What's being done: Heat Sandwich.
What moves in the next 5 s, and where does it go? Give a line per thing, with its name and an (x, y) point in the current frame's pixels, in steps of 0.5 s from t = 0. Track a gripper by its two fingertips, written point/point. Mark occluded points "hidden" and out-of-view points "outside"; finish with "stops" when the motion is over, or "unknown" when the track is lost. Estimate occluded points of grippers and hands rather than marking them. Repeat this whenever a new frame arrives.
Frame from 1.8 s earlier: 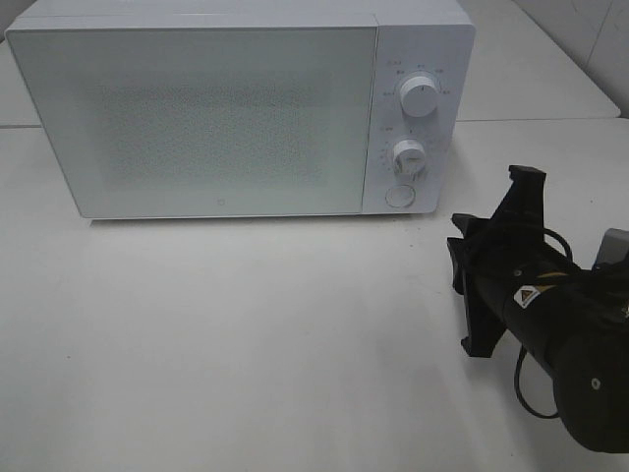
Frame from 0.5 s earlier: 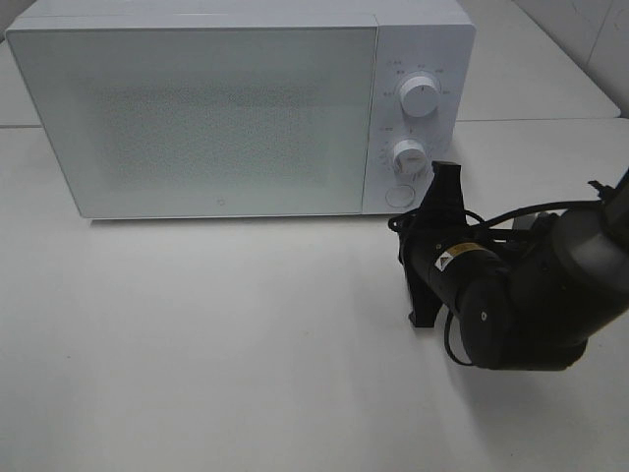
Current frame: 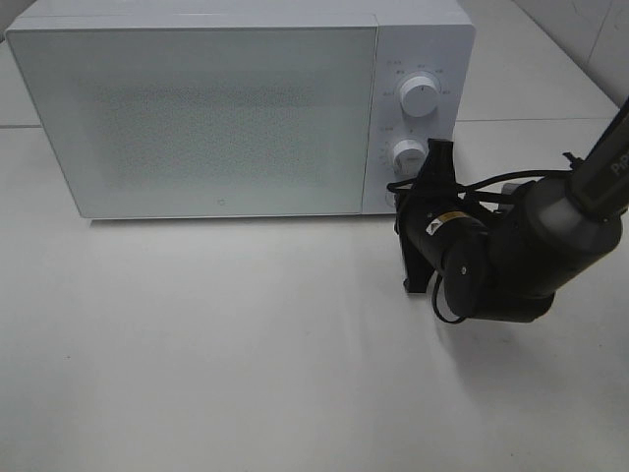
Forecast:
white microwave door: (204, 122) (204, 124) (204, 126) (180, 153) (150, 186) (119, 219) (113, 226) stops
right gripper: (401, 196)/(399, 207) (400, 194)/(398, 205) (399, 193)/(397, 202) (399, 193)/(397, 202) (399, 193)/(397, 202) (399, 193)/(397, 202) (404, 210)/(401, 219) (411, 233)/(406, 241) (418, 277)/(413, 289) (435, 326)/(436, 344) (494, 341)/(516, 350)

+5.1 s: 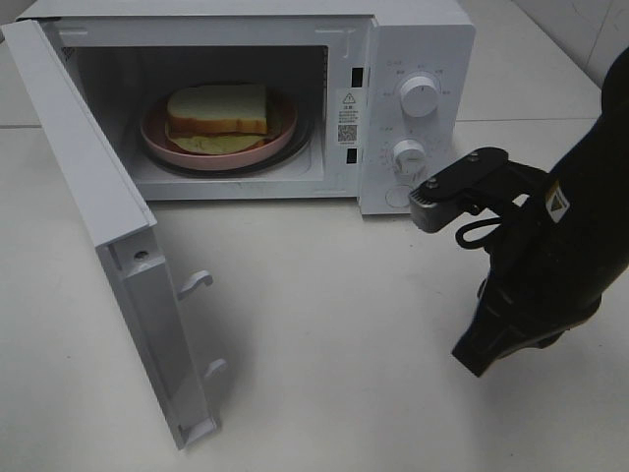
right gripper: (511, 339)/(539, 345) (484, 345)/(501, 347) (473, 343)/(484, 349) (457, 336)/(469, 343) (393, 271)/(403, 277) (330, 225)/(339, 233) (297, 200)/(304, 218) (264, 175)/(269, 203) (243, 160)/(245, 195) (242, 157)/(243, 191) (247, 158)/(247, 170)

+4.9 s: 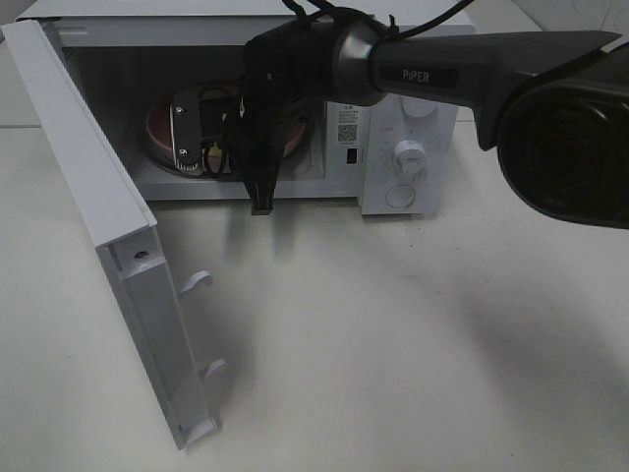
pink plate with sandwich: (225, 126) (231, 129) (237, 135) (239, 146) (237, 158) (241, 163) (284, 178) (333, 201) (391, 220) (452, 239) (507, 238)
right gripper: (246, 157)/(246, 169) (250, 160)/(250, 171) (258, 165)/(258, 176) (267, 174)/(267, 185) (280, 184)/(280, 194) (296, 190)/(296, 201) (351, 206)/(349, 218) (407, 236)/(403, 251) (458, 275)/(461, 293) (508, 315)/(519, 337) (546, 316)/(556, 341)

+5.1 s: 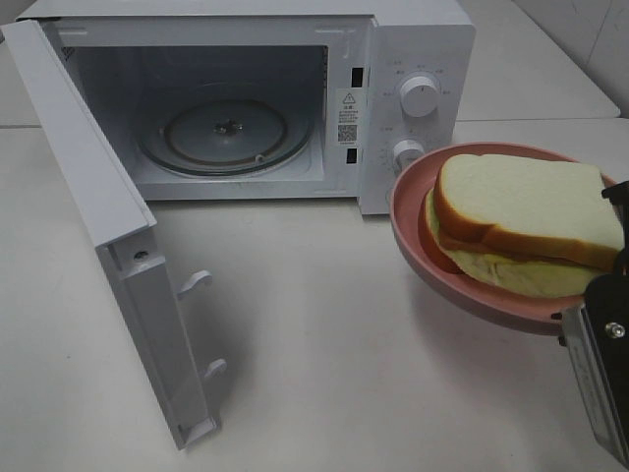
pink plate with sandwich: (518, 237) (599, 232) (627, 222) (627, 221) (624, 221) hidden hidden hidden (627, 293) stops
right gripper: (553, 315)/(562, 340) (627, 300)/(627, 320) outside (627, 270)/(627, 285) (627, 273)/(627, 288) (627, 287)/(627, 301) (627, 304)/(625, 318) (625, 316)/(615, 335) (627, 313)/(604, 342) (623, 309)/(589, 340) (614, 315)/(576, 331)

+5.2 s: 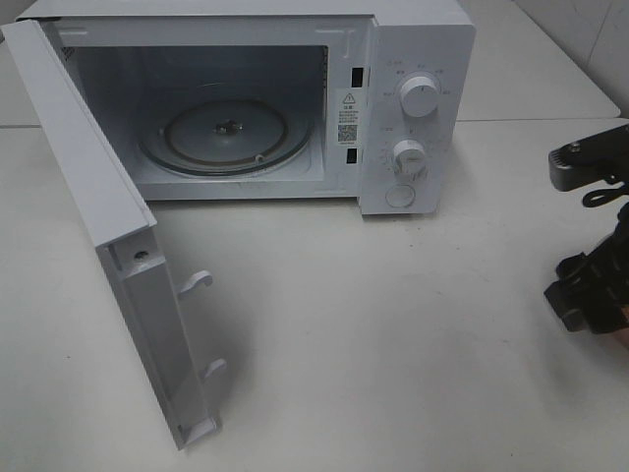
right gripper: (611, 321)/(572, 327) (627, 300)/(609, 305) outside outside outside outside outside outside outside outside outside

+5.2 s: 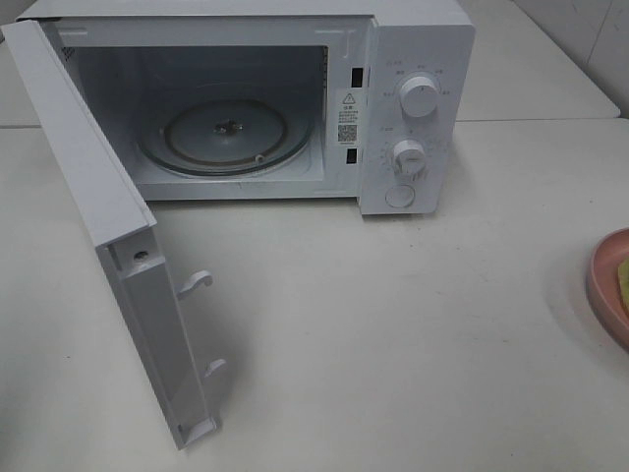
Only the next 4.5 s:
white microwave door: (113, 226) (113, 226) (113, 226) (113, 226) (113, 226) (128, 214) (166, 182) (198, 153) (203, 132) (204, 128)
left gripper: outside outside outside outside outside outside outside (105, 146)/(112, 154) (161, 139)/(168, 146) (211, 120)/(218, 127)

